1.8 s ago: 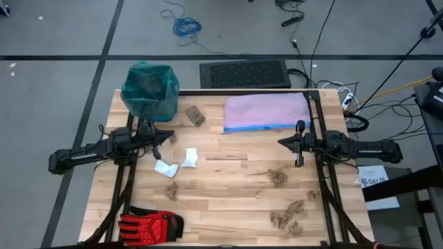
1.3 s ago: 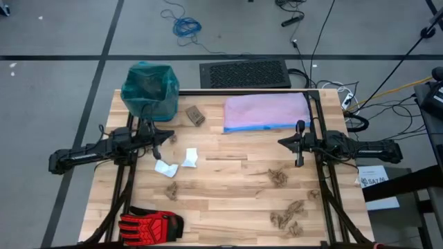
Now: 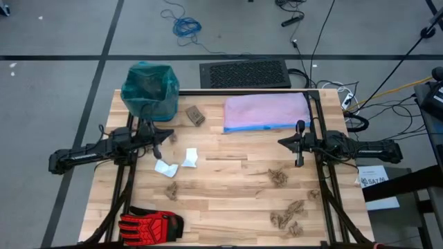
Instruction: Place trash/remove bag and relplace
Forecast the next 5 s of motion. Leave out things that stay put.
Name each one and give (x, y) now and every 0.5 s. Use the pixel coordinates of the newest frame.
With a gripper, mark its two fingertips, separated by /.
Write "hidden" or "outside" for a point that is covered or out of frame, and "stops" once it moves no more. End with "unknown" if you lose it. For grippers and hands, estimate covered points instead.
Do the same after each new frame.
robot's left gripper: (174, 132)/(174, 132) (175, 132)/(175, 132) (174, 135)/(174, 135) (184, 132)/(184, 132) (174, 132)/(175, 134) (175, 137)/(176, 144) (176, 143)/(176, 144) (192, 137)/(192, 137) (175, 99)/(175, 99) (156, 80)/(156, 80) (153, 79)/(158, 84)

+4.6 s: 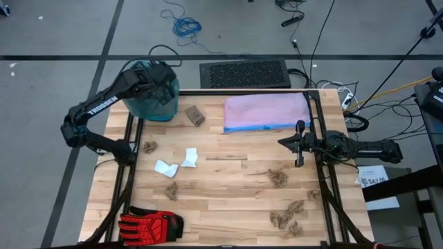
brown cardboard piece: (195, 116) (195, 116) (195, 116) hidden hidden hidden (183, 80) hidden hidden hidden hidden
robot's left gripper: (154, 79)/(154, 79) (154, 78)/(159, 85) (192, 105)/(195, 113) (201, 117)/(203, 125) (200, 116)/(202, 122) (200, 114)/(200, 114) (193, 95)/(193, 95) (156, 78)/(156, 78) (150, 81)/(155, 86) (156, 111)/(162, 117) (151, 135)/(157, 141)

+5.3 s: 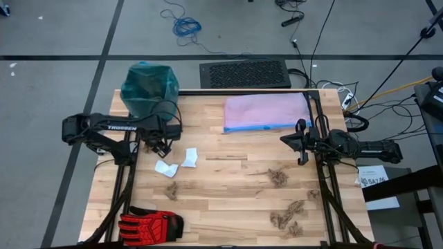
trash bin with teal bag: (150, 92) (151, 91) (151, 91) (151, 91) (151, 91) (166, 97) (180, 102) (186, 104) (193, 106) stops
robot's left gripper: (149, 140)/(154, 146) (150, 145)/(155, 150) (182, 142)/(183, 143) (165, 90)/(165, 90) (158, 81)/(158, 81) (183, 101)/(183, 101) (197, 109)/(197, 109) (206, 116)/(206, 116) (201, 109)/(203, 114) (192, 102)/(195, 110) (189, 104)/(191, 112)
robot's right gripper: (279, 138)/(279, 138) (280, 138)/(280, 138) (280, 138)/(280, 138) (283, 136)/(283, 136) (284, 132)/(284, 132) (278, 130)/(278, 130) (276, 136)/(276, 136) (276, 139)/(276, 139) (277, 161)/(276, 155) (274, 177)/(276, 167) (267, 179)/(269, 172)

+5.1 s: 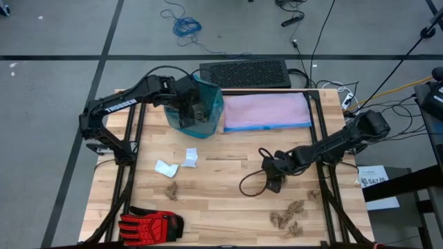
crumpled brown paper: (278, 178) (252, 141) (225, 104) (200, 105) (197, 116) stops
crumpled brown paper: (280, 219) (280, 219) (280, 219) (280, 219) (280, 219) hidden hidden hidden hidden (216, 113) (199, 102)
robot's left gripper: (188, 104)/(191, 112) (187, 95)/(188, 96) (197, 85)/(197, 85) (188, 84)/(188, 84) (177, 88)/(177, 88) (172, 90)/(172, 90) (176, 95)/(176, 95) (175, 97)/(175, 97) (175, 94)/(175, 94) (175, 94)/(175, 94) (180, 95)/(180, 95)
robot's right gripper: (267, 178)/(268, 174) (242, 154)/(242, 153) (218, 99)/(218, 99) (188, 101)/(189, 97) (223, 126)/(223, 117) (271, 197)/(272, 189) (282, 226)/(283, 215) (284, 220)/(284, 216) (254, 184)/(254, 184) (219, 106)/(219, 106) (200, 103)/(202, 94)

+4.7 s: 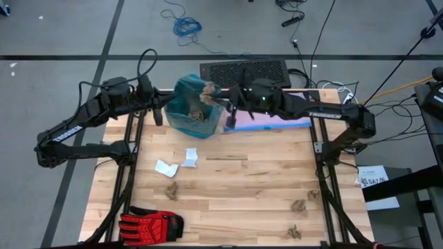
crumpled brown paper: (208, 94) (196, 107) (196, 114) stops
crumpled brown paper: (298, 205) (298, 205) (298, 205) (298, 205) hidden hidden (309, 210) hidden hidden hidden hidden
robot's right gripper: (210, 98)/(210, 96) (205, 105)/(207, 93) (271, 150)/(272, 144) (283, 201)/(285, 195) (298, 216)/(300, 205) (299, 206)/(300, 204) (296, 202)/(297, 201) (309, 215)/(312, 207) (306, 214)/(307, 210) (276, 184)/(276, 184) (231, 120)/(231, 120)

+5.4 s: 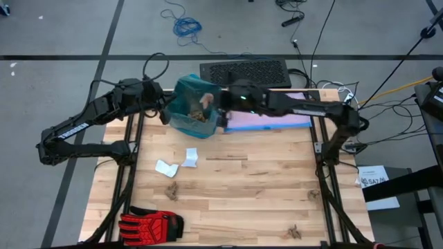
crumpled brown paper: (206, 100) (194, 92) (195, 107) stops
small crumpled brown paper: (313, 195) (313, 195) (313, 195) (313, 195) (313, 195) (313, 195) (313, 195) hidden hidden hidden (221, 113)
robot's right gripper: (206, 99)/(206, 99) (195, 94)/(196, 92) (192, 95)/(195, 86) (233, 102)/(234, 94) (275, 147)/(275, 145) (295, 177)/(296, 174) (308, 192)/(310, 183) (313, 200)/(314, 190) (304, 199)/(304, 198) (259, 172)/(259, 172) (215, 112)/(215, 112)

